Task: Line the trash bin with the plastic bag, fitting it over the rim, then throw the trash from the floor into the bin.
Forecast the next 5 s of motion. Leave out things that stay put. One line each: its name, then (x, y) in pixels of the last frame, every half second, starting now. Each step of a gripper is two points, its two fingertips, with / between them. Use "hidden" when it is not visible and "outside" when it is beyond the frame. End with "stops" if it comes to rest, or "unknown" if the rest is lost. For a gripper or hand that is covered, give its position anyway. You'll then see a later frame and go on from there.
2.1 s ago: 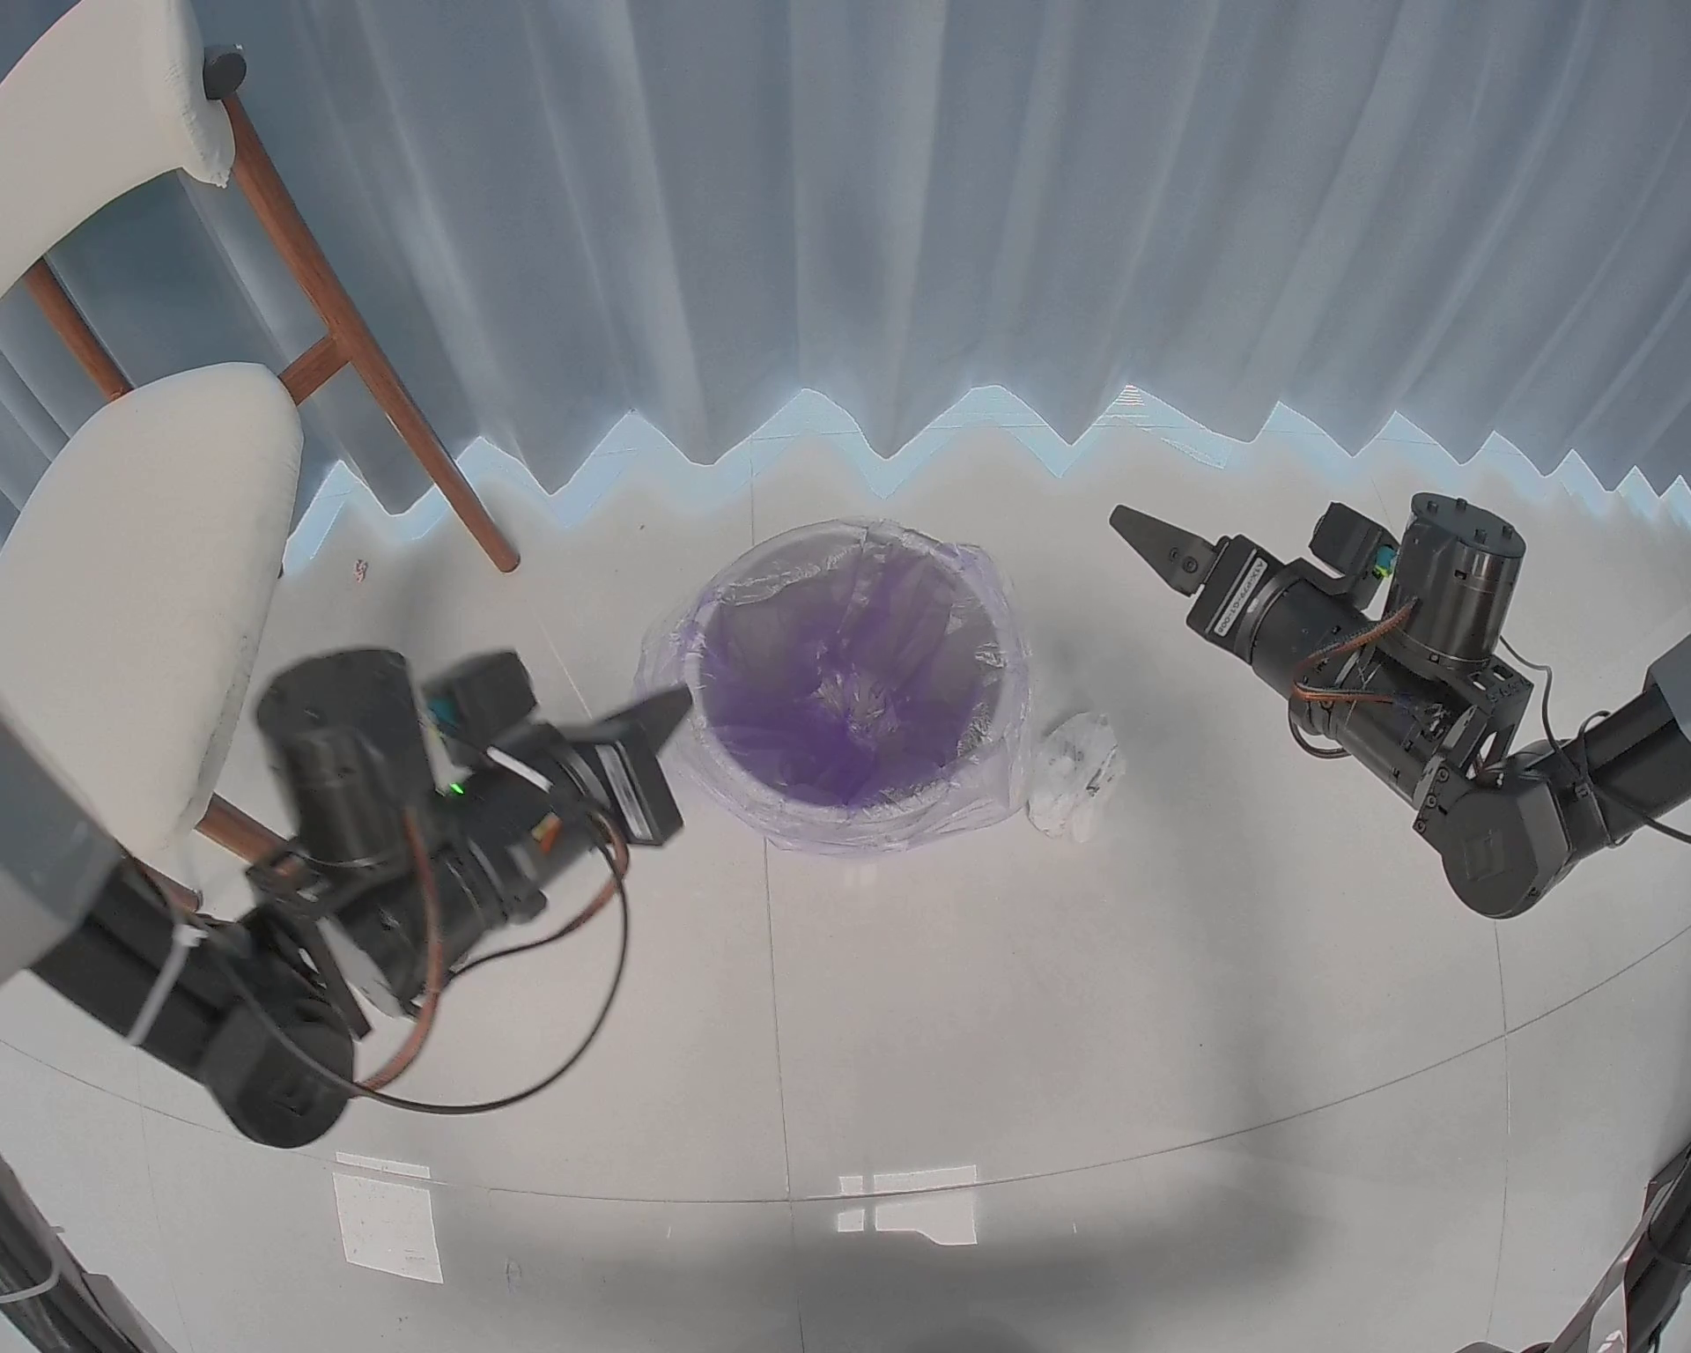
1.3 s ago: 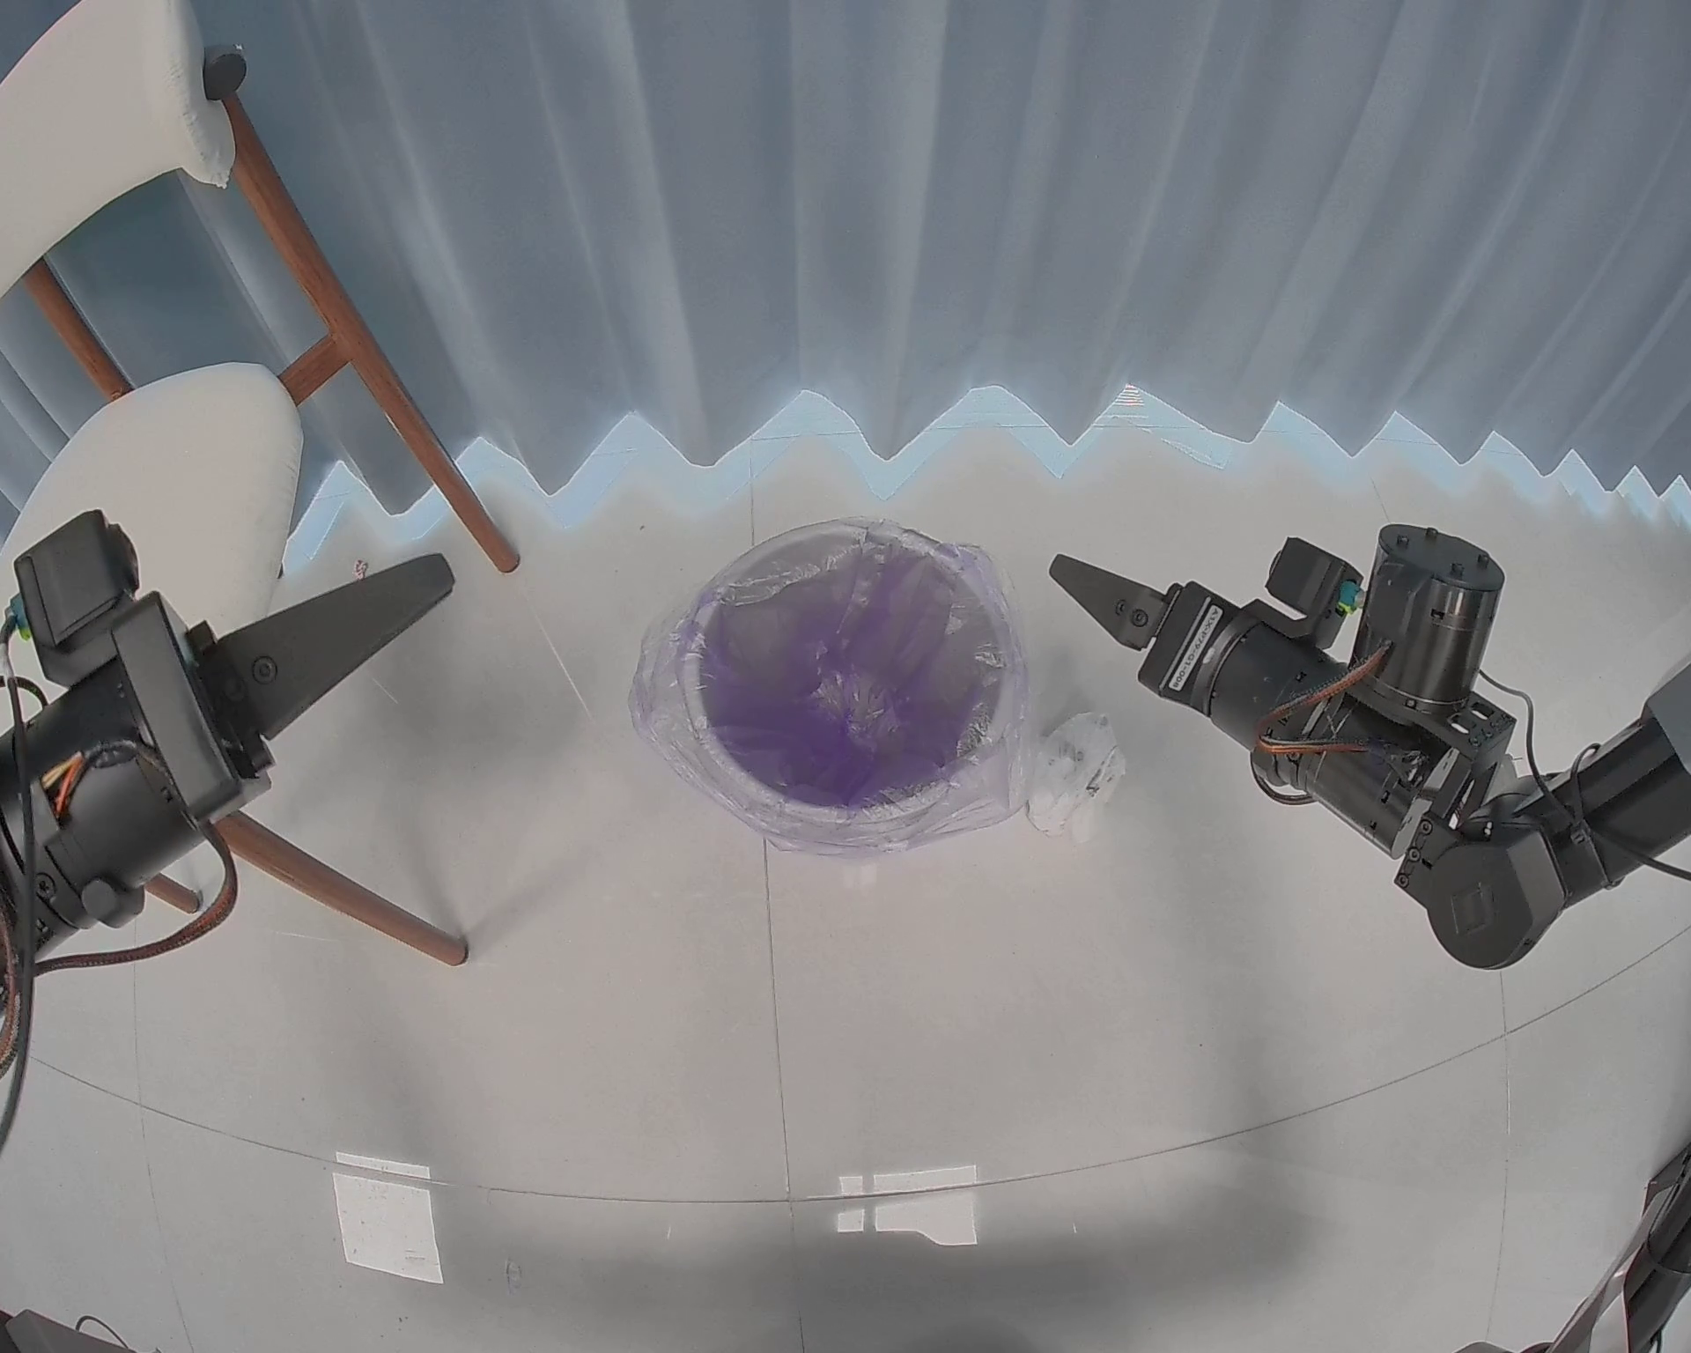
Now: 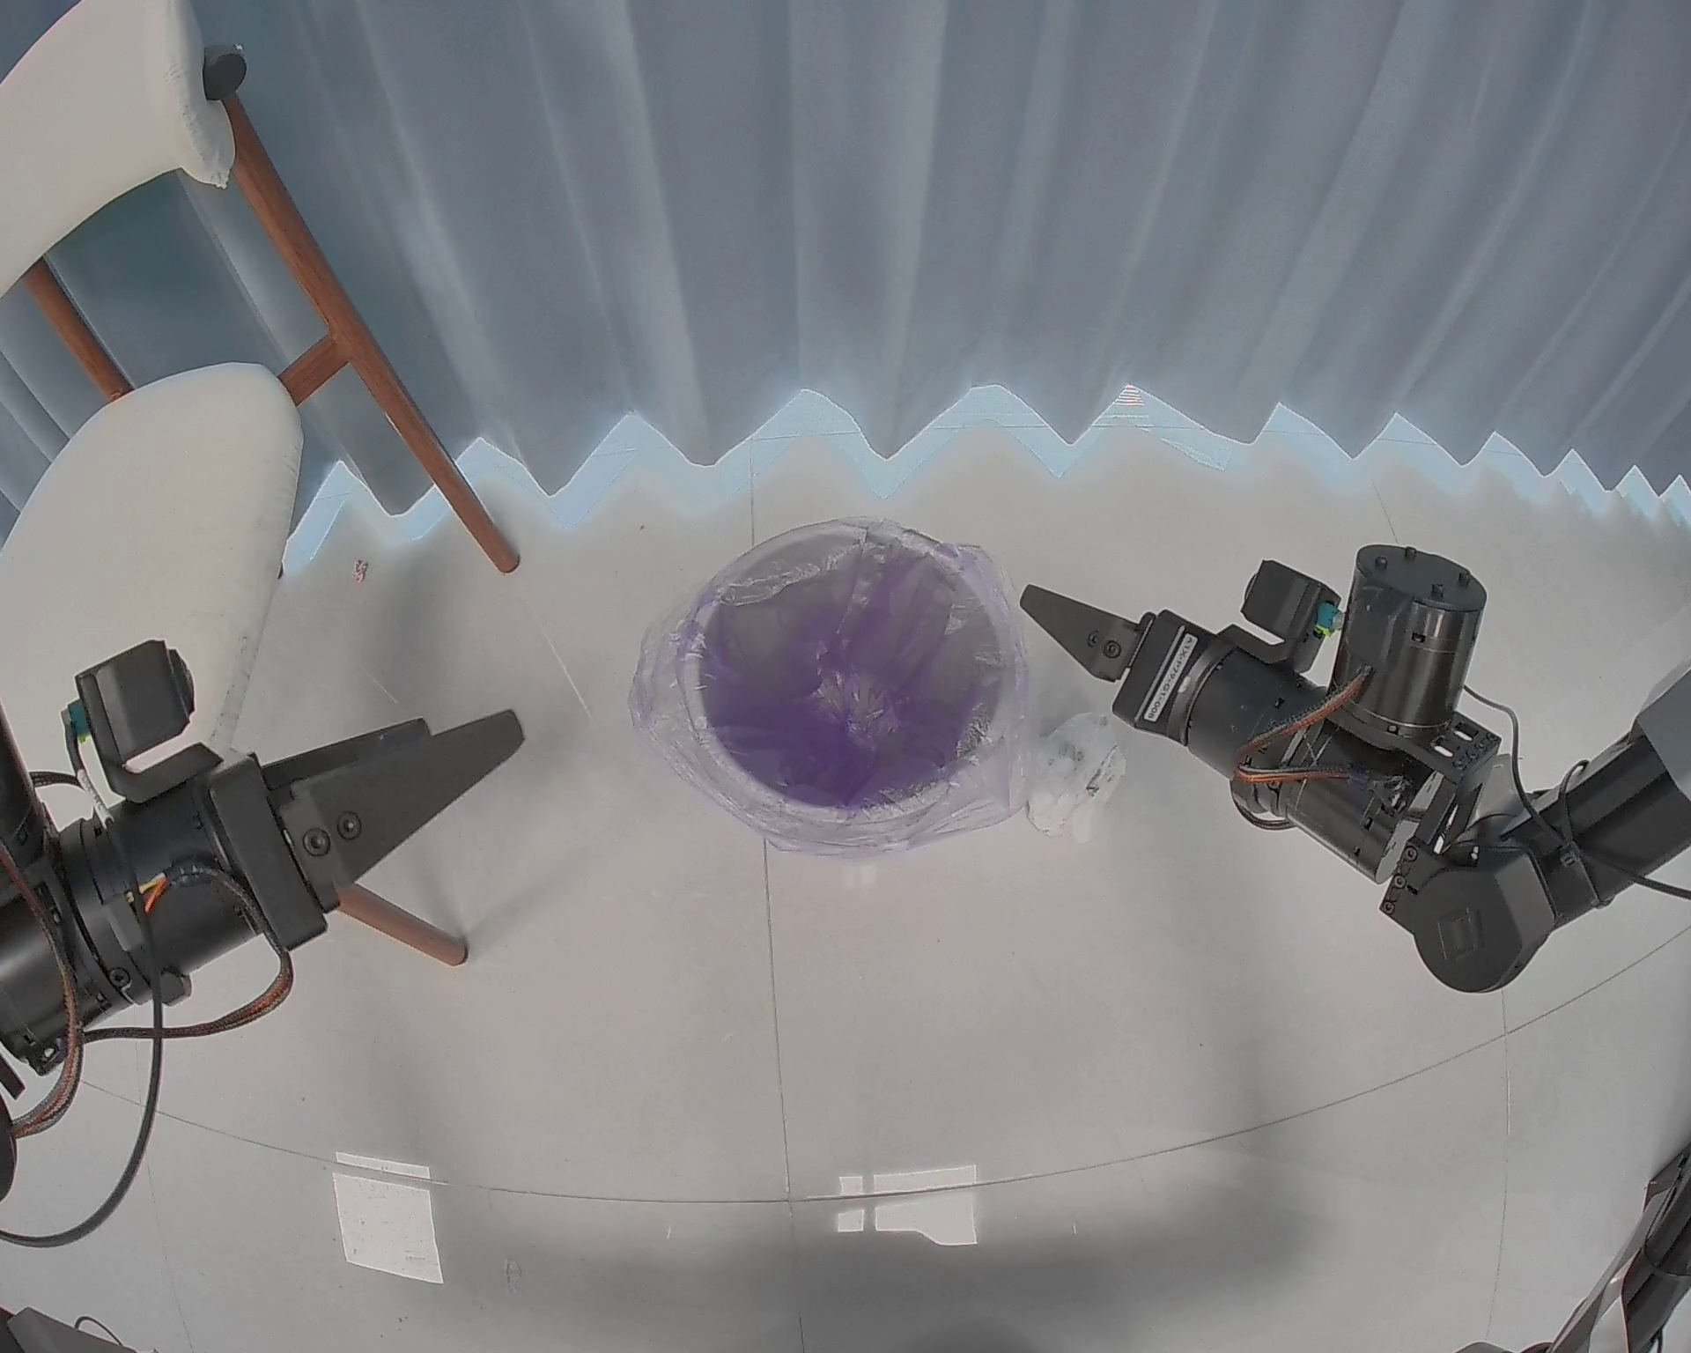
trash bin with purple bag liner: (845, 687) (845, 735) (845, 803) (845, 830) (845, 830) (851, 848) (858, 872) (865, 898) (872, 933) (854, 820) (847, 817)
crumpled white paper: (1073, 774) (1075, 814) (1075, 859) (1075, 877) stops
robot's left gripper: (421, 731)/(506, 732) (412, 776)/(498, 791) (459, 823)/(569, 838) (525, 902)/(655, 922) (536, 938)/(668, 966) (531, 940)/(662, 971) (526, 931)/(657, 963) (525, 928)/(656, 960) (526, 929)/(658, 962) (528, 937)/(659, 975) (528, 939)/(660, 978)
robot's right gripper: (1028, 609)/(1130, 647) (1026, 627)/(1131, 660) (1013, 733)/(1123, 755) (949, 803)/(1067, 806) (947, 822)/(1065, 819) (1006, 832)/(1020, 831) (983, 819)/(999, 814) (964, 789)/(976, 776) (934, 843)/(943, 826) (877, 797)/(968, 699) (923, 633)/(1028, 593)

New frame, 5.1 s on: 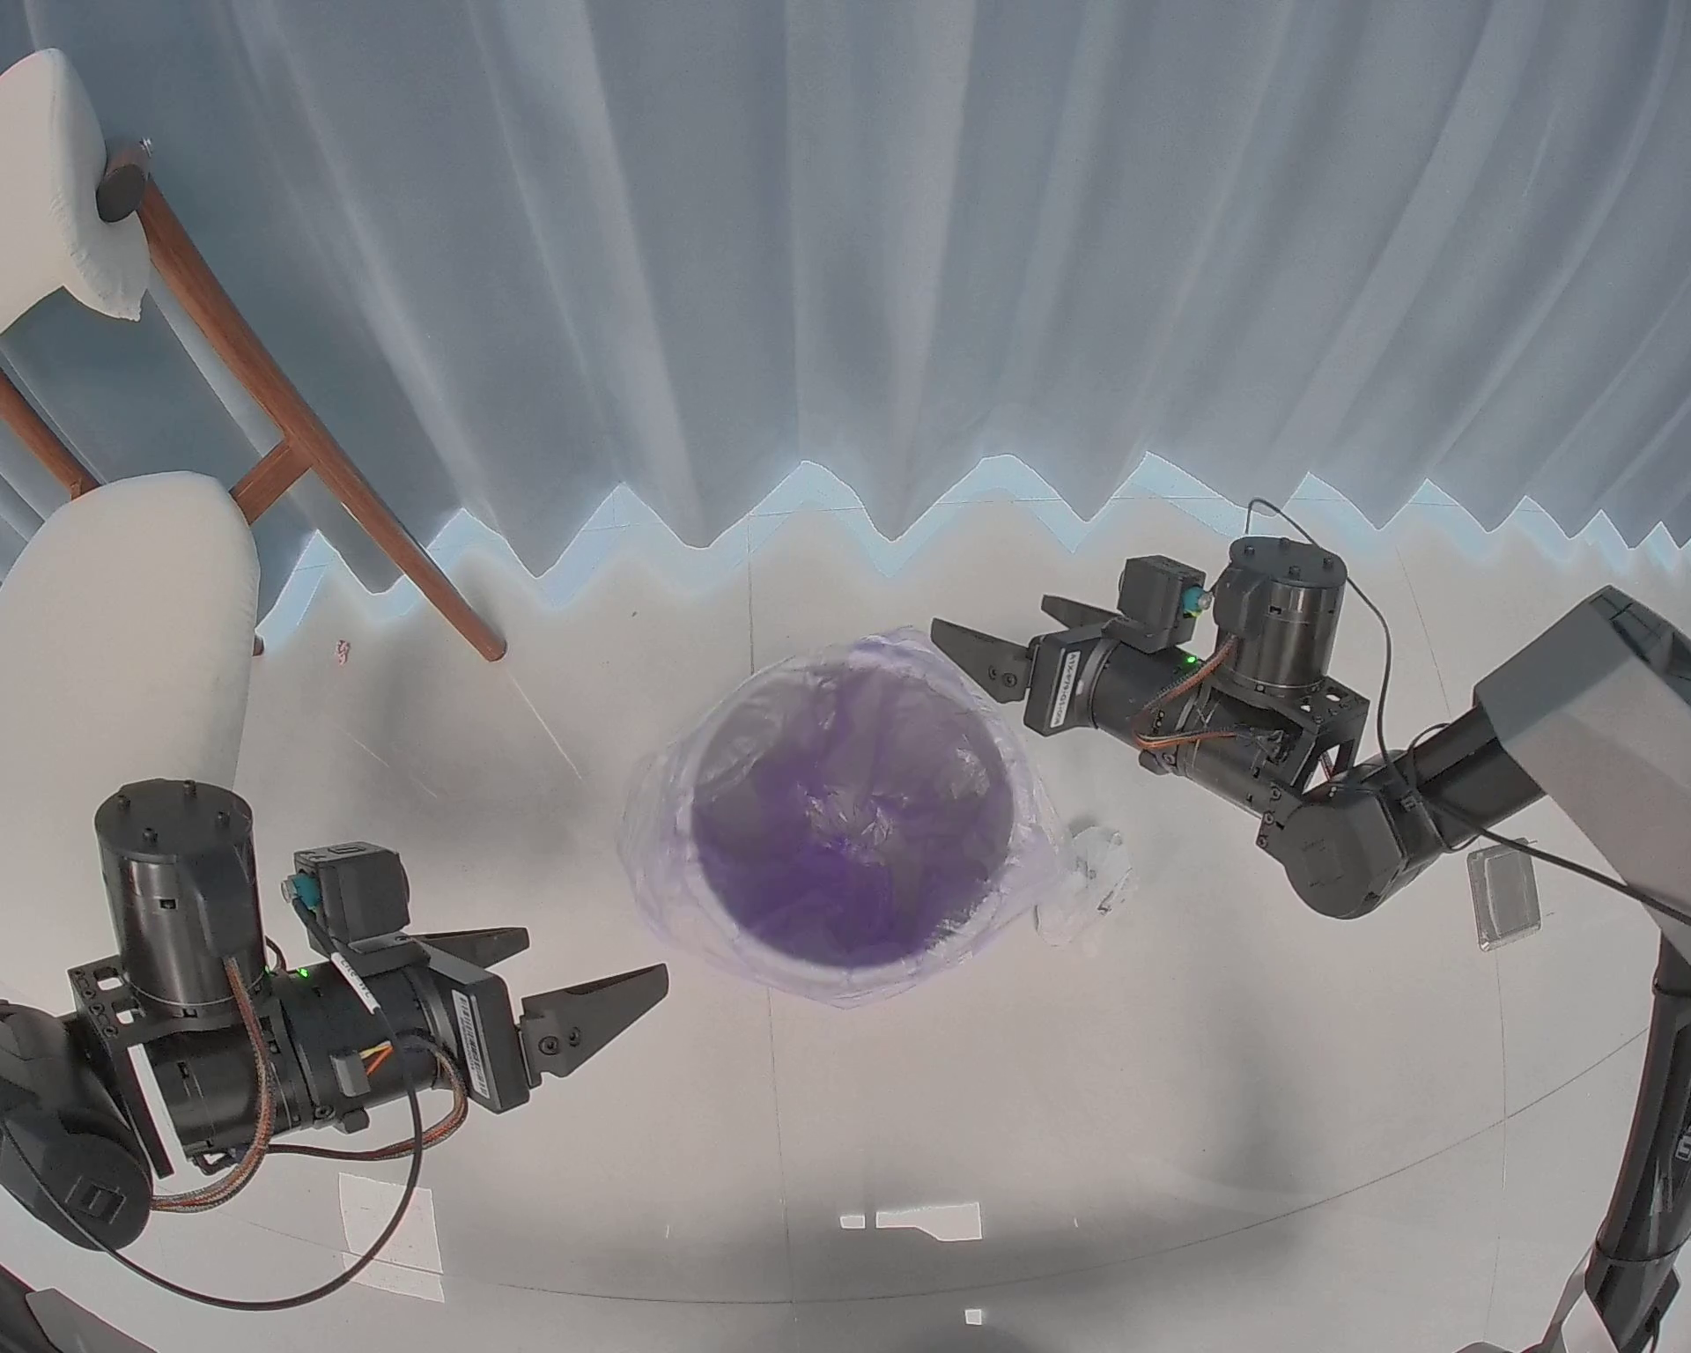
trash bin with purple bag liner: (845, 822) (856, 817) (859, 817) (861, 817) (861, 817) (861, 817) (875, 834) (888, 852) (901, 869) (842, 851) (778, 840)
crumpled white paper: (1075, 877) (1075, 877) (1075, 877) (1075, 877) (1075, 877) (1075, 877) (1096, 896) (1116, 914) (1136, 933) stops
robot's left gripper: (527, 938)/(659, 978) (520, 926)/(652, 966) (510, 915)/(642, 956) (513, 930)/(646, 972) (684, 883)/(832, 845) (820, 979)/(940, 900) (809, 965)/(916, 879) (848, 931)/(862, 919) (737, 895)/(752, 891) (645, 774)/(660, 778) (645, 712)/(654, 723)
robot's right gripper: (942, 641)/(1047, 624) (971, 834)/(1084, 903) (923, 919)/(1048, 978) (985, 844)/(1106, 801) (1081, 531)/(1181, 606) (1305, 306)/(1345, 437) (1343, 271)/(1377, 407) (1361, 250)/(1392, 389) (1369, 244)/(1398, 384) (1360, 269)/(1391, 404) (1362, 277)/(1394, 409)

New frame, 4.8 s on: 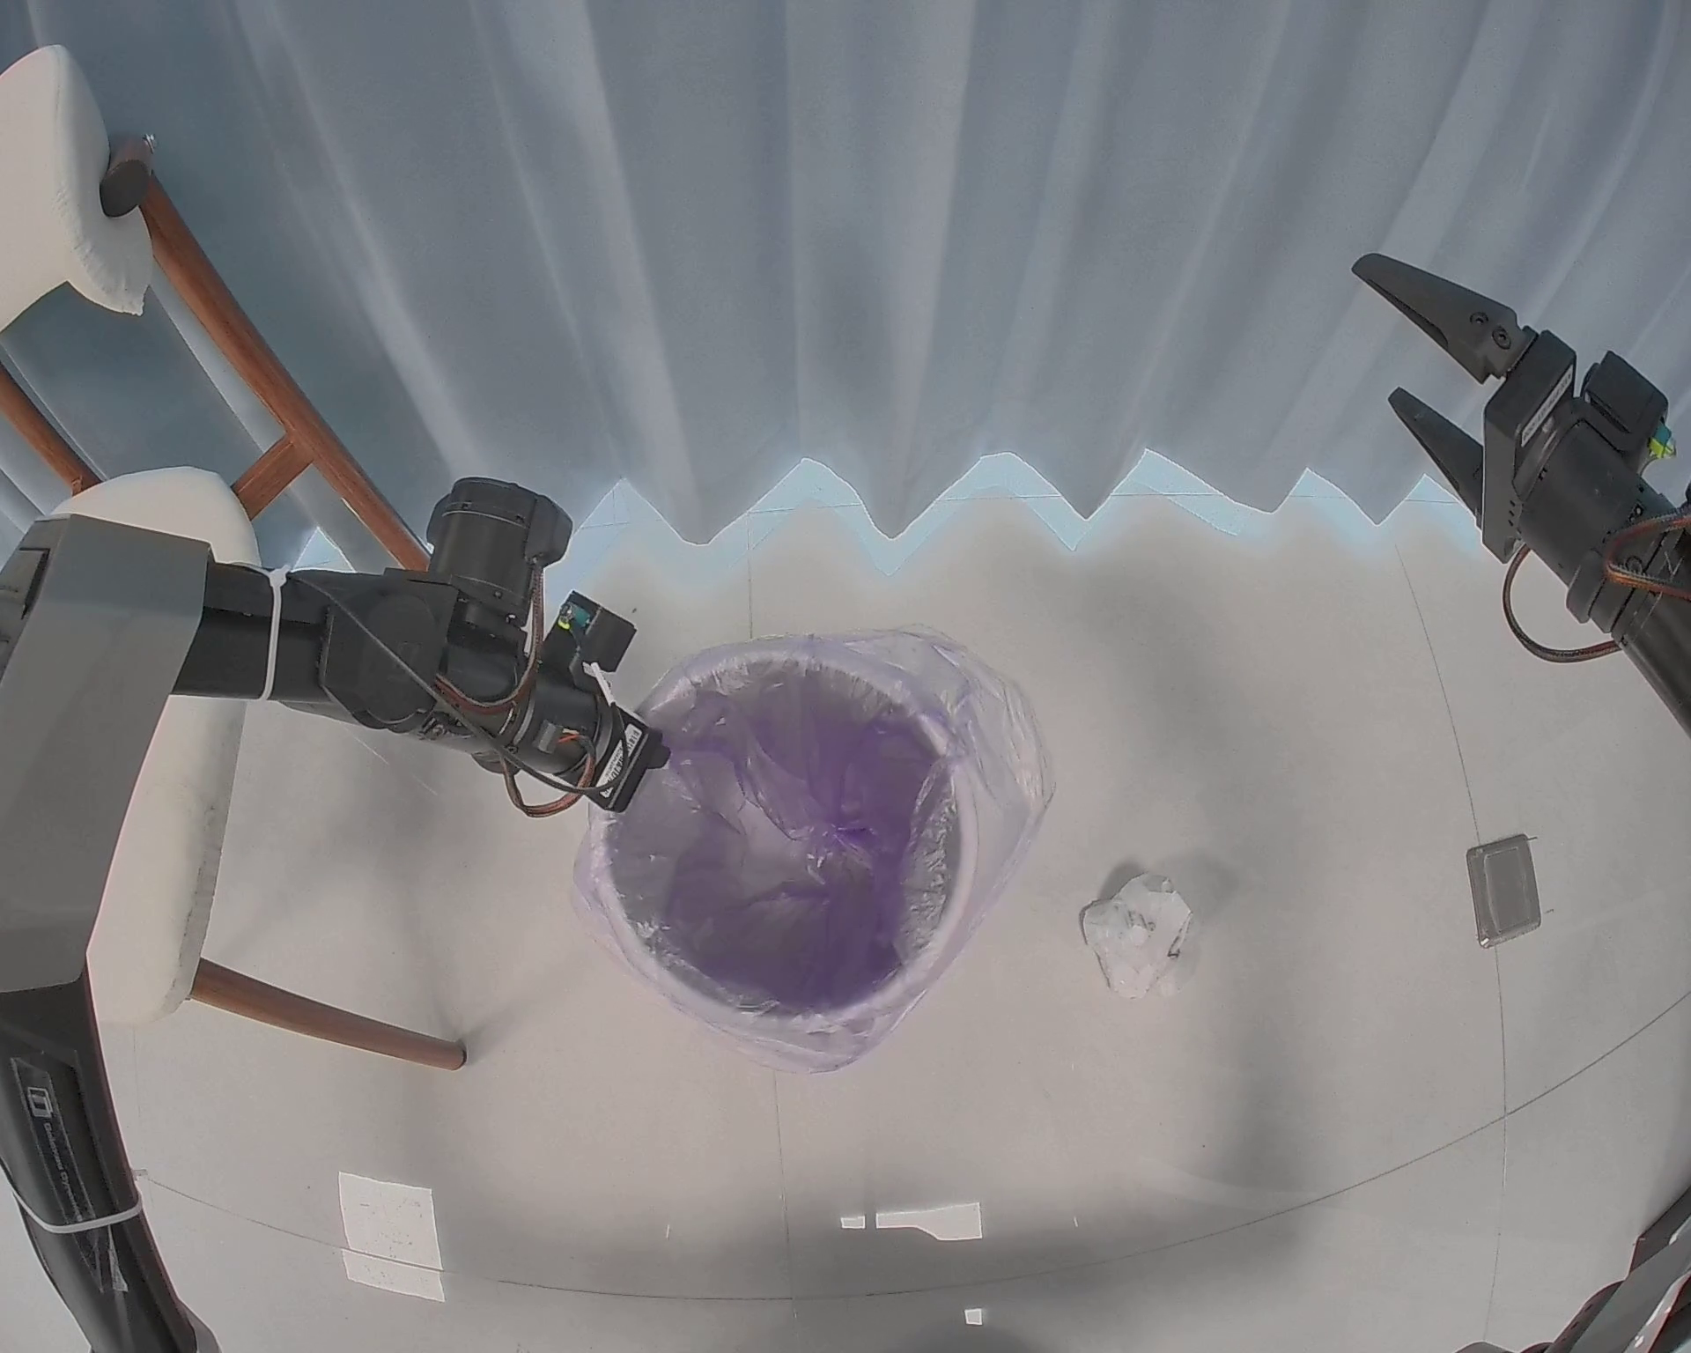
trash bin with purple bag liner: (806, 840) (737, 840) (735, 840) (716, 808) (700, 790) stops
robot's left gripper: (649, 747)/(661, 755) (644, 698)/(651, 711) (640, 686)/(685, 771) (608, 590)/(670, 696) (560, 457)/(666, 538) (478, 391)/(621, 275) (418, 616)/(516, 543) (321, 487)/(397, 396) (306, 497)/(382, 423) (321, 528)/(402, 476) (354, 569)/(447, 554)
robot's right gripper: (1359, 279)/(1391, 410) (1375, 266)/(1404, 400) (1398, 242)/(1421, 380) (1416, 229)/(1435, 369) (1413, 251)/(1432, 385) (1303, 336)/(1333, 459) (1139, 570)/(1181, 650) (1028, 823)/(1100, 813) (972, 974)/(1045, 902) (912, 910)/(968, 898) (858, 879)/(906, 890)

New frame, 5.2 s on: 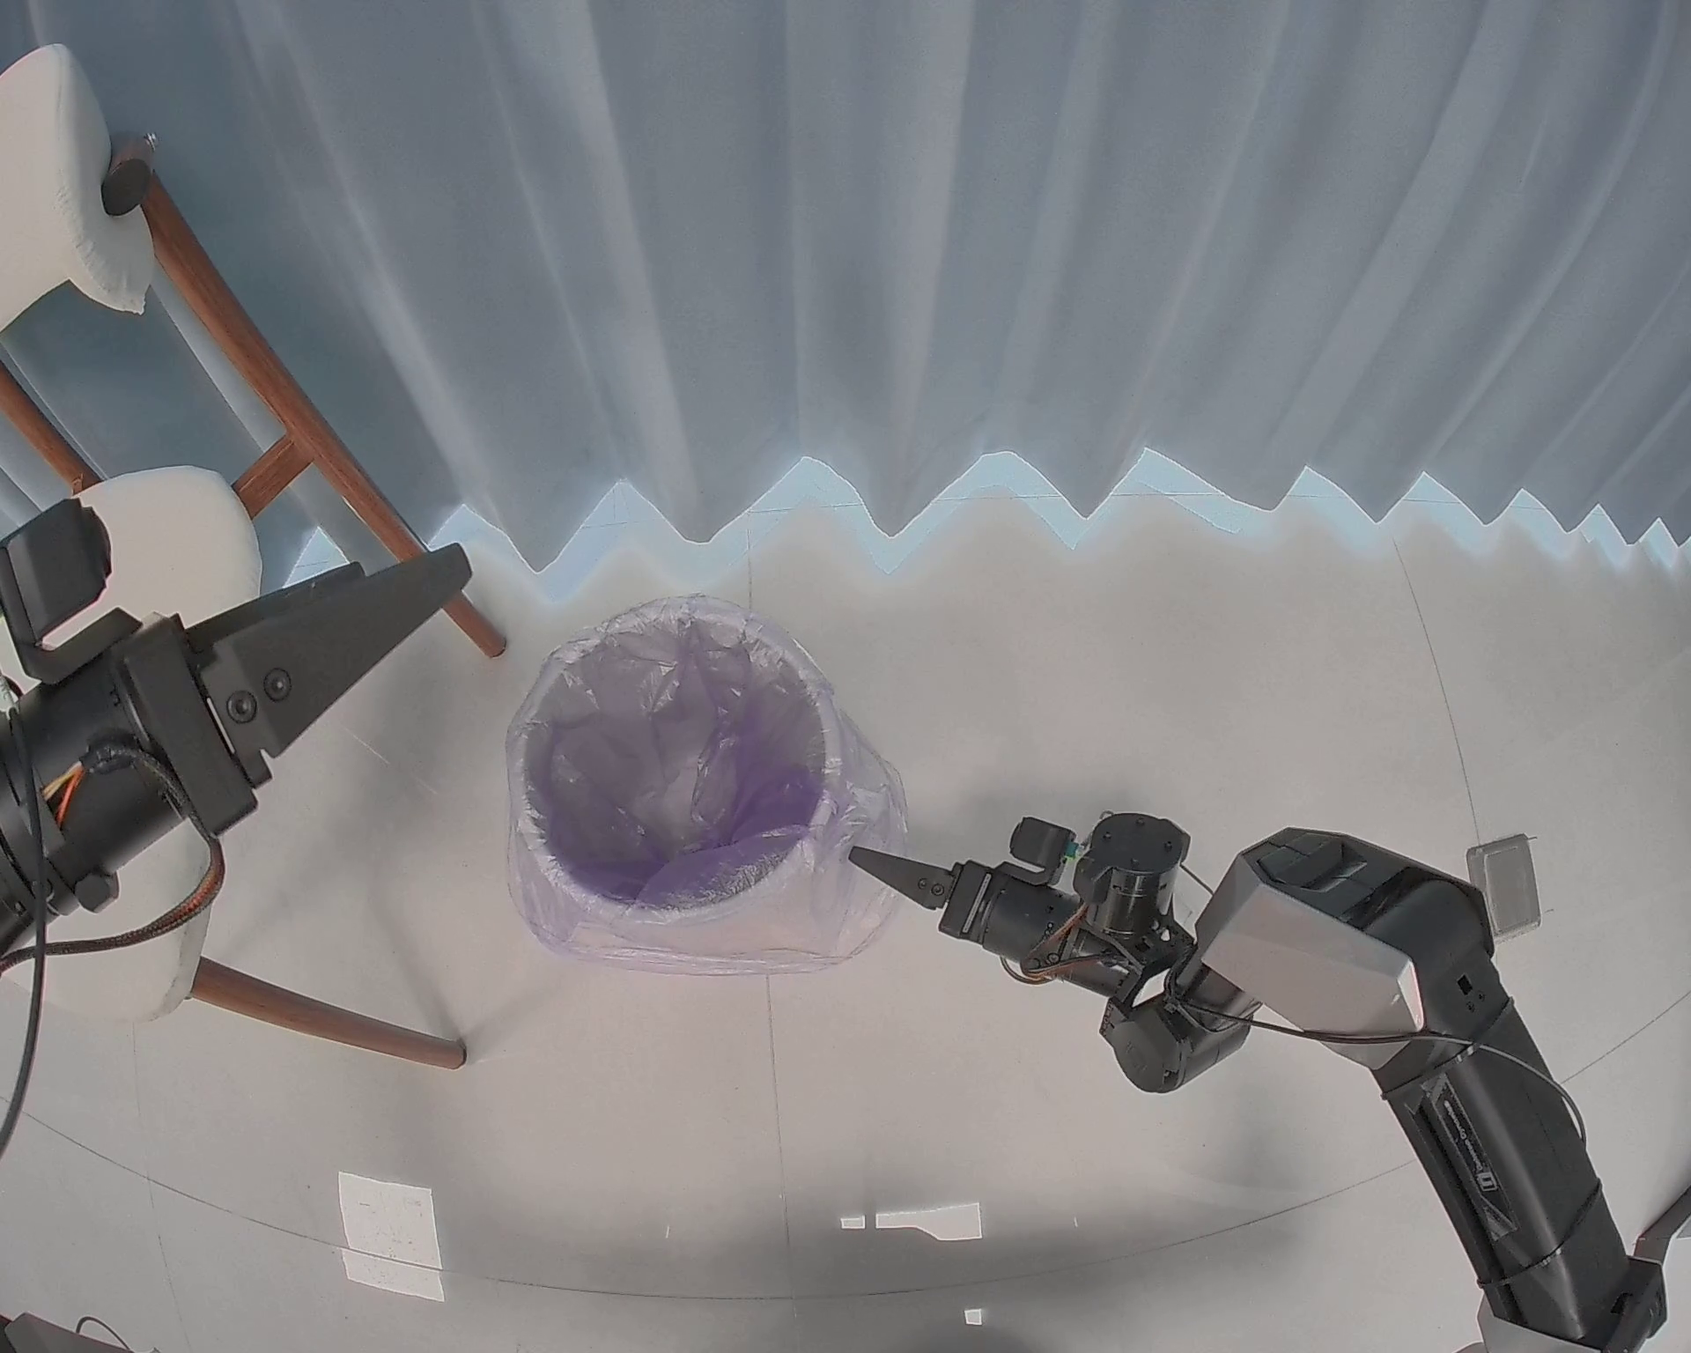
trash bin with purple bag liner: (700, 790) (700, 790) (694, 791) (691, 795) (695, 793) (695, 793) (661, 787) (552, 790) (483, 795) stops
crumpled white paper: hidden hidden hidden hidden hidden (1136, 933) (1110, 933) (1007, 939) (938, 950) (928, 959) (924, 957)
robot's left gripper: (358, 573)/(453, 563) (365, 585)/(462, 584) (364, 584)/(462, 586) (364, 584)/(465, 596) (379, 581)/(469, 602) (371, 565)/(449, 574) (366, 539)/(418, 518) (360, 532)/(407, 509) (339, 538)/(388, 533) (321, 536)/(372, 526) (323, 542)/(374, 534)
robot's right gripper: (857, 863)/(904, 877) (876, 855)/(879, 857) (864, 851)/(868, 853) (846, 857)/(869, 872) (864, 841)/(929, 892) (947, 874)/(1010, 912) (1008, 854)/(1090, 864) (985, 795)/(1085, 777) (971, 854)/(1067, 839) (955, 907)/(1050, 891) (933, 890)/(1029, 874)

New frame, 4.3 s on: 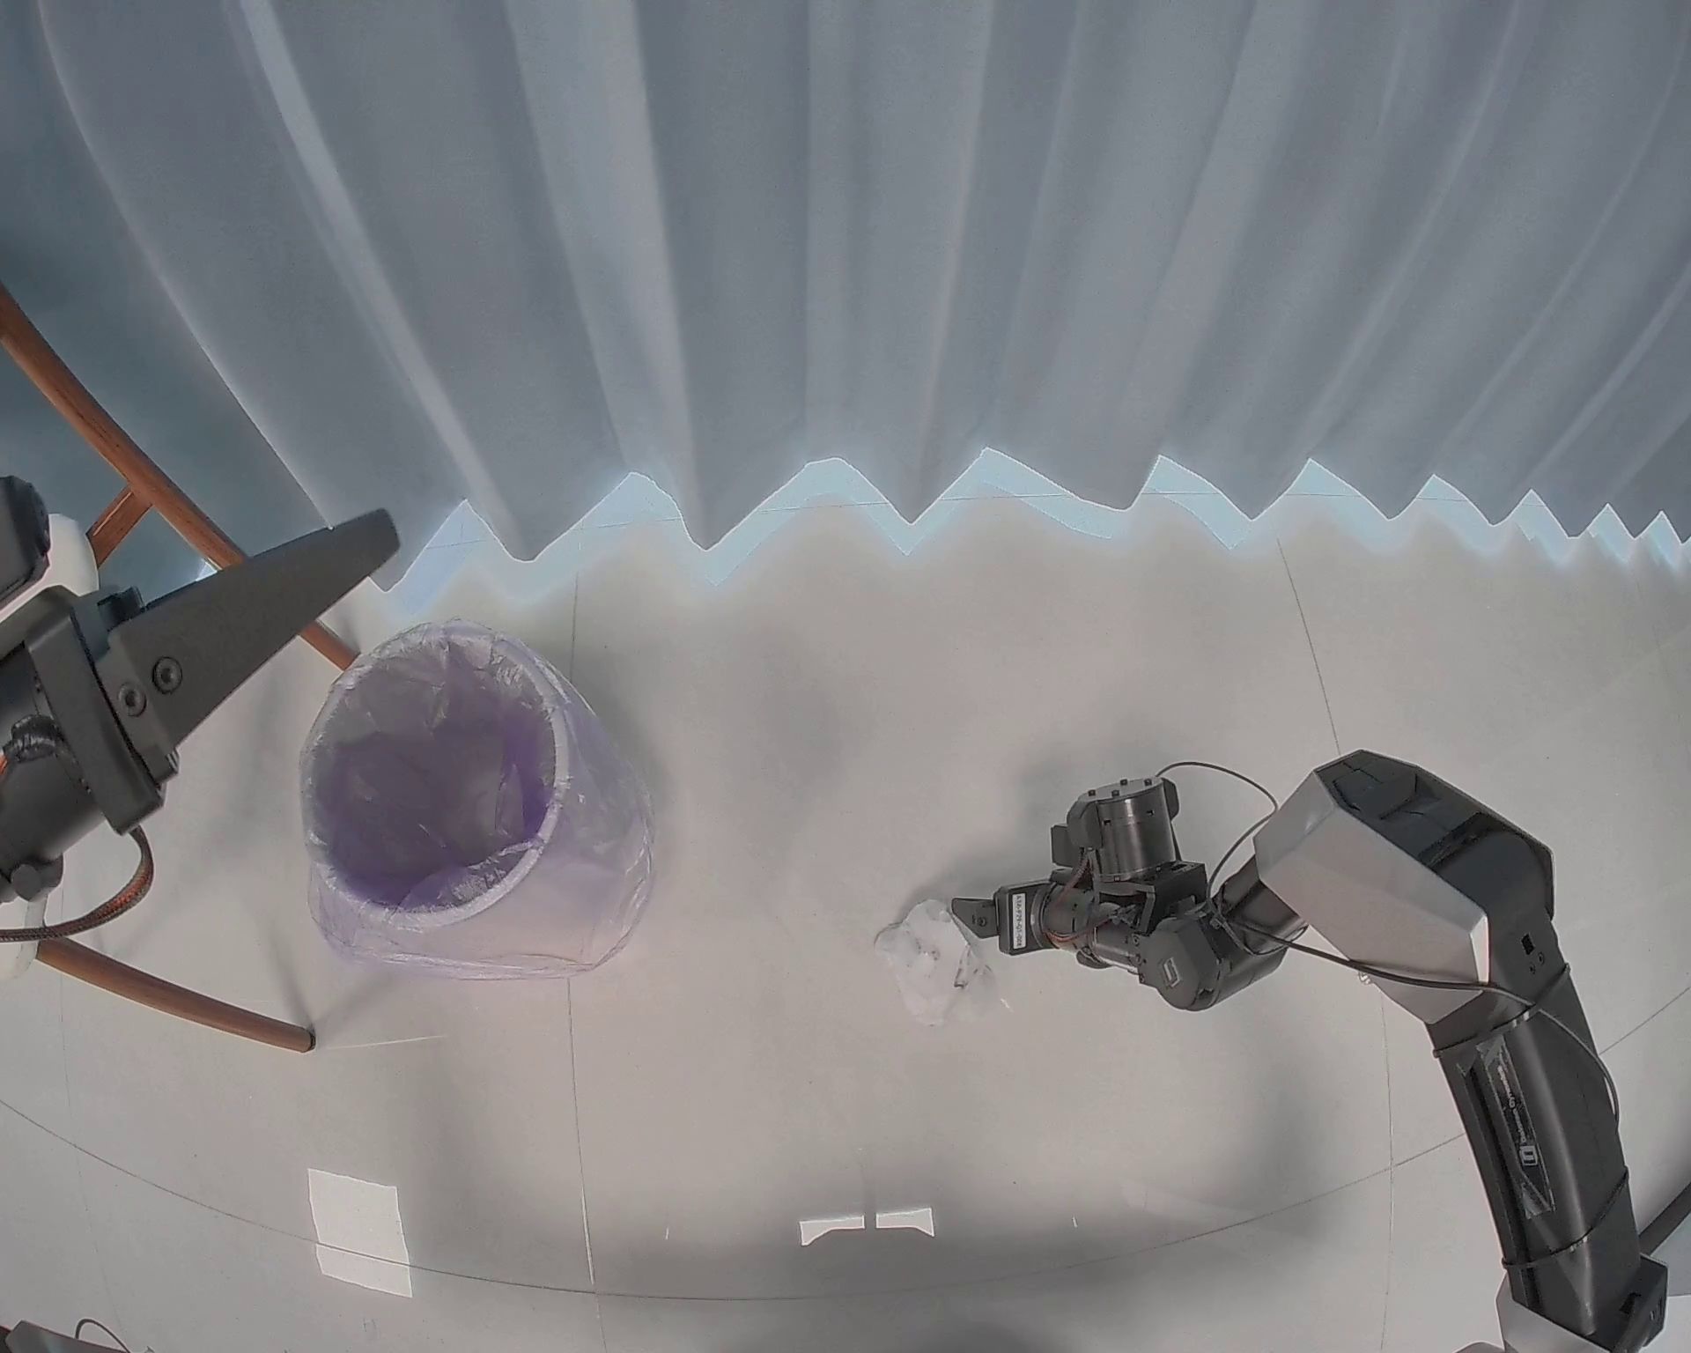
trash bin with purple bag liner: (473, 803) (473, 803) (473, 803) (473, 803) (473, 803) (478, 804) (501, 805) (542, 807) (653, 809) (754, 812) (779, 825)
crumpled white paper: (930, 959) (926, 958) (922, 957) (923, 957) (914, 953) (894, 903) (809, 765) (732, 651) (703, 654) (720, 738) (788, 718)
robot's left gripper: (326, 538)/(377, 529) (321, 539)/(372, 529) (327, 548)/(378, 542) (329, 556)/(380, 554) (325, 550)/(375, 548) (318, 546)/(366, 547) (348, 615)/(368, 664) (321, 598)/(313, 655) (296, 555)/(266, 605) (289, 536)/(254, 581) (293, 543)/(261, 590)
robot's right gripper: (960, 908)/(1054, 891) (935, 894)/(1031, 878) (914, 914)/(1011, 891) (890, 953)/(987, 921) (936, 940)/(943, 938) (931, 890)/(938, 889) (841, 701)/(847, 707) (845, 609)/(850, 616) (788, 649)/(795, 653) (780, 751)/(788, 750) (847, 731)/(854, 731)

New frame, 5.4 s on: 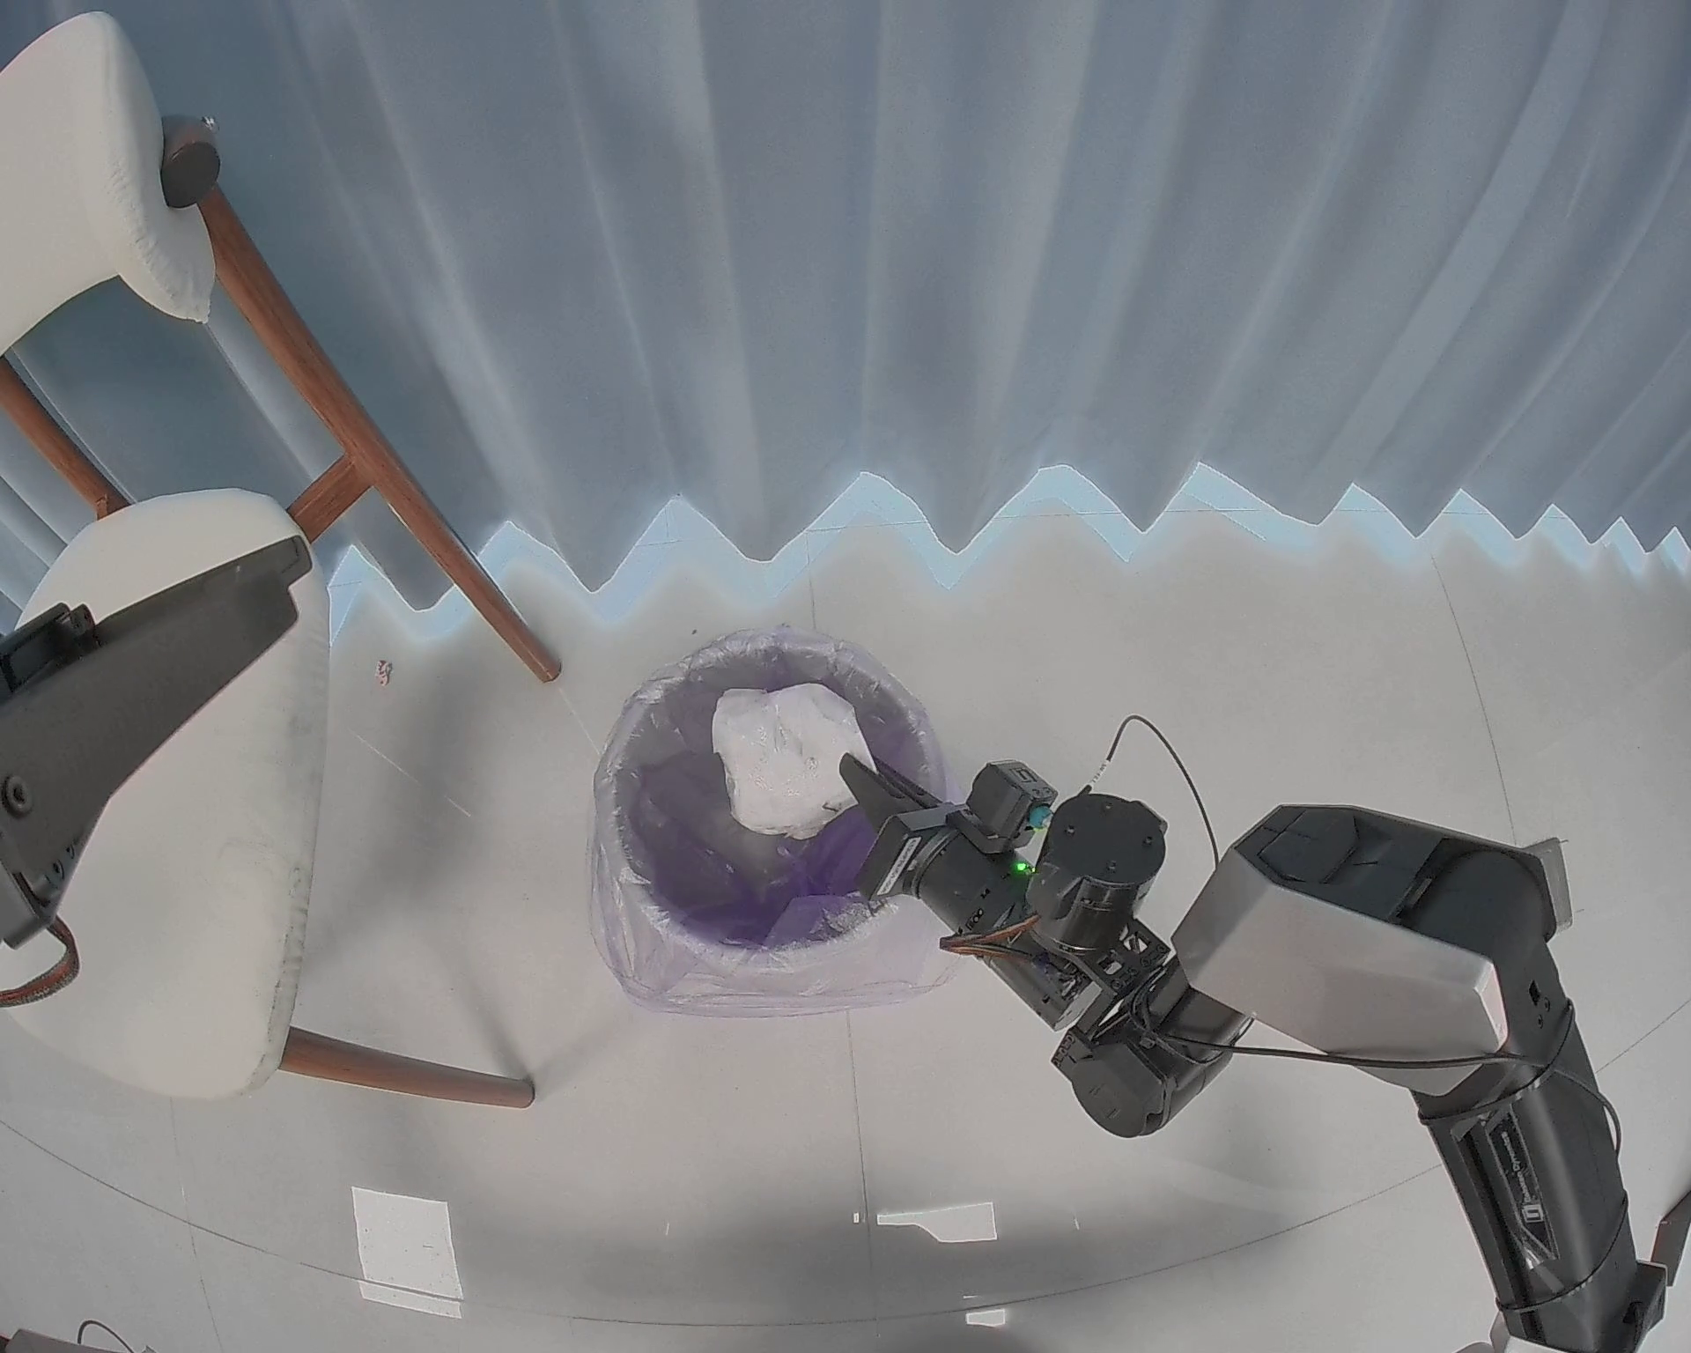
crumpled white paper: (790, 758) (787, 772) (824, 825) stops
robot's left gripper: (296, 547)/(267, 593) (295, 543)/(269, 584) (284, 533)/(263, 564) (268, 531)/(268, 548) (162, 568)/(209, 570) (1, 787)/(48, 829) (152, 1149)/(280, 1246) (149, 1154)/(291, 1268) (198, 1183)/(343, 1331) (108, 1154)/(235, 1217) (125, 1157)/(254, 1242)
robot's right gripper: (847, 771)/(853, 770) (841, 784)/(854, 782) (793, 770)/(897, 756) (905, 678)/(1019, 672) (1387, 667)/(1473, 659) (1582, 914)/(1649, 860) (1559, 1169)/(1646, 1070) (1555, 1199)/(1646, 1080) (1536, 1213)/(1631, 1104) (1576, 1158)/(1662, 1081) (1566, 1170)/(1656, 1082)

